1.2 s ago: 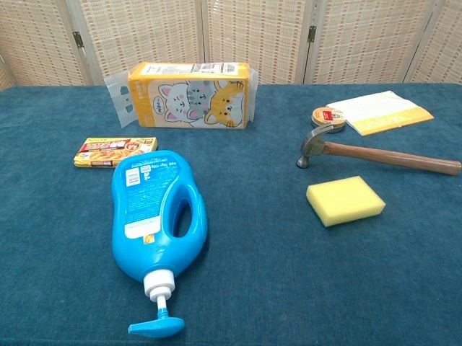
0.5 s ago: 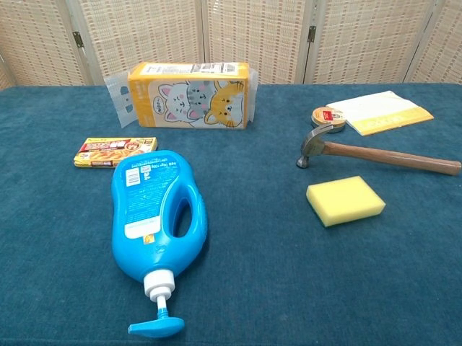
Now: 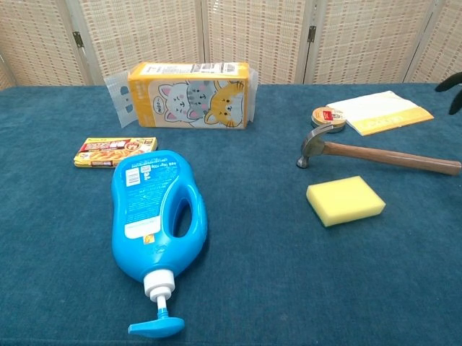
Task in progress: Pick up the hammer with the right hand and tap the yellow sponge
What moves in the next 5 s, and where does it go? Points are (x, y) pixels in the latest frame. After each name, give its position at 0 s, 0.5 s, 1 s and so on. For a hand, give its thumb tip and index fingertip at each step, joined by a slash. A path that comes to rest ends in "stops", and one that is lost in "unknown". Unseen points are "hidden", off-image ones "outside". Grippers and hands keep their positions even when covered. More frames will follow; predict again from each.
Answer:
claw hammer with wooden handle: (373, 154) (373, 154) (373, 154) (373, 154) (373, 154) (372, 154) (372, 154) (372, 147) (376, 134) (396, 132) (408, 148)
five-fingered robot hand: (461, 137)/(435, 90) (397, 146)/(372, 108) (369, 156)/(348, 124) (355, 163)/(335, 137) (354, 165)/(332, 144) (351, 165)/(332, 144) (350, 164)/(334, 149) (353, 162)/(336, 152) (363, 154)/(341, 141) (392, 155)/(362, 141) (409, 173)/(373, 160)

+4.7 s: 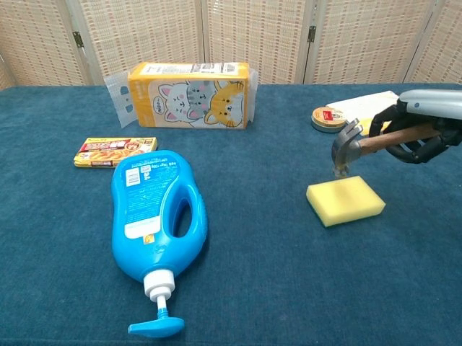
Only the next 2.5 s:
claw hammer with wooden handle: (407, 135) (408, 157) (408, 139) (410, 163) (407, 141) (378, 141)
five-fingered robot hand: (406, 159)/(373, 146) (410, 182)/(374, 169) (402, 164)/(367, 153) (408, 187)/(375, 178) (401, 163)/(372, 154) (368, 149)/(346, 126)

